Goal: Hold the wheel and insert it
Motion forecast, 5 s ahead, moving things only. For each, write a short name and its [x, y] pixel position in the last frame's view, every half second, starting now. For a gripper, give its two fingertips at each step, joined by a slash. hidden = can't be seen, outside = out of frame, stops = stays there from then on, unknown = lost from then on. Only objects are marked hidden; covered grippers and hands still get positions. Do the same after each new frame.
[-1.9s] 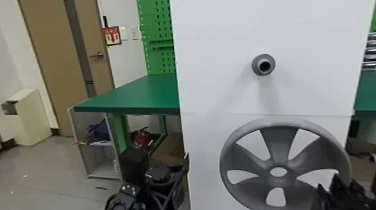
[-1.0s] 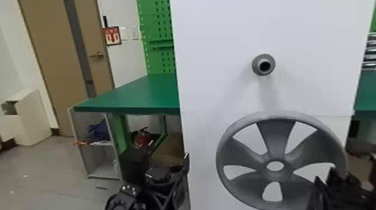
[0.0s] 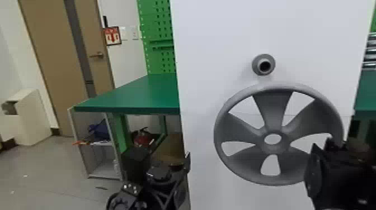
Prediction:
gray five-spoke wheel: [278, 134] [278, 119] [280, 108] [281, 94] [278, 89] [274, 81] [274, 74] [270, 70] [266, 66] [267, 62] [269, 59]
robot's left gripper: [163, 139]/[196, 151] [164, 139]/[197, 151] [166, 139]/[198, 151] [167, 139]/[200, 152] [172, 139]/[204, 153] [174, 141]/[207, 155] [177, 142]/[209, 156] [180, 144]/[212, 159] stops
robot's right gripper: [336, 141]/[342, 141] [336, 125]/[342, 126] [339, 114]/[345, 115] [342, 100]/[347, 101] [338, 93]/[344, 93] [334, 83]/[340, 83] [335, 75]/[341, 75] [335, 66]/[341, 66] [326, 63]/[332, 62] [327, 59]/[333, 58] [331, 55]/[337, 55]

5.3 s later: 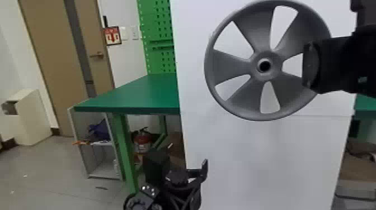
gray five-spoke wheel: [268, 60] [269, 61] [271, 61] [276, 61] [282, 61] [286, 60] [282, 59] [278, 62] [275, 62] stops
robot's left gripper: [182, 144]/[214, 159] [182, 144]/[214, 159] [182, 144]/[214, 159] [182, 143]/[214, 158] [183, 141]/[215, 156] [183, 139]/[215, 154] [184, 138]/[216, 154] [185, 137]/[217, 153] [185, 136]/[217, 152] stops
robot's right gripper: [329, 57]/[335, 56] [330, 59]/[335, 58] [330, 60]/[336, 60] [337, 59]/[343, 58] [343, 65]/[349, 65] [348, 61]/[353, 61] [340, 60]/[345, 60] [335, 62]/[340, 62] [330, 62]/[335, 61] stops

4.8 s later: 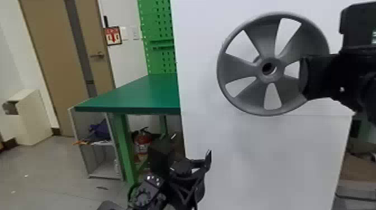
robot's left gripper: [185, 135]/[217, 150] [186, 134]/[218, 150] [187, 133]/[219, 149] [187, 133]/[219, 149] [187, 132]/[219, 148] [189, 131]/[221, 147] [188, 130]/[220, 146] [188, 131]/[220, 147] [191, 132]/[223, 149] [193, 131]/[225, 149] [194, 130]/[226, 148]
robot's right gripper: [328, 62]/[333, 62] [330, 61]/[335, 61] [327, 56]/[332, 56] [322, 60]/[326, 60] [326, 58]/[331, 58] [334, 59]/[339, 59] [330, 61]/[335, 61] [331, 60]/[336, 59] [333, 58]/[338, 57] [342, 53]/[347, 53] [342, 49]/[348, 48]

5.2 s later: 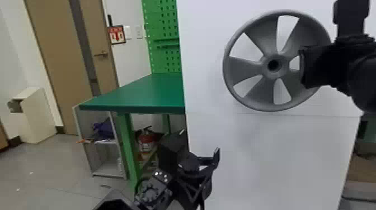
robot's left gripper: [194, 131]/[226, 148] [196, 131]/[228, 150] [197, 132]/[229, 150] [196, 136]/[227, 154] [196, 141]/[228, 159] [189, 142]/[222, 157] [184, 135]/[216, 149] [172, 132]/[204, 143] [171, 133]/[204, 144] [172, 139]/[204, 150] [170, 142]/[202, 153]
robot's right gripper: [340, 49]/[345, 48] [339, 49]/[344, 48] [333, 54]/[339, 53] [326, 53]/[359, 50] [311, 58]/[343, 56] [300, 72]/[331, 71] [300, 110]/[331, 113] [310, 148]/[342, 153] [323, 182]/[359, 188] [320, 191]/[357, 198] [325, 196]/[363, 203]

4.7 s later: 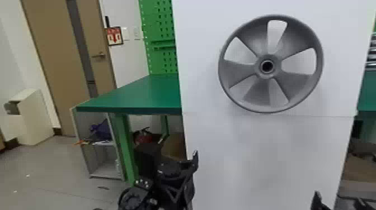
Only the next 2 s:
robot's left gripper: [171, 139]/[203, 150] [169, 144]/[201, 155] [167, 147]/[200, 158] [170, 146]/[203, 156] [170, 147]/[203, 158]
robot's right gripper: [321, 193]/[358, 199] [328, 199]/[365, 207] [332, 201]/[371, 209] stops

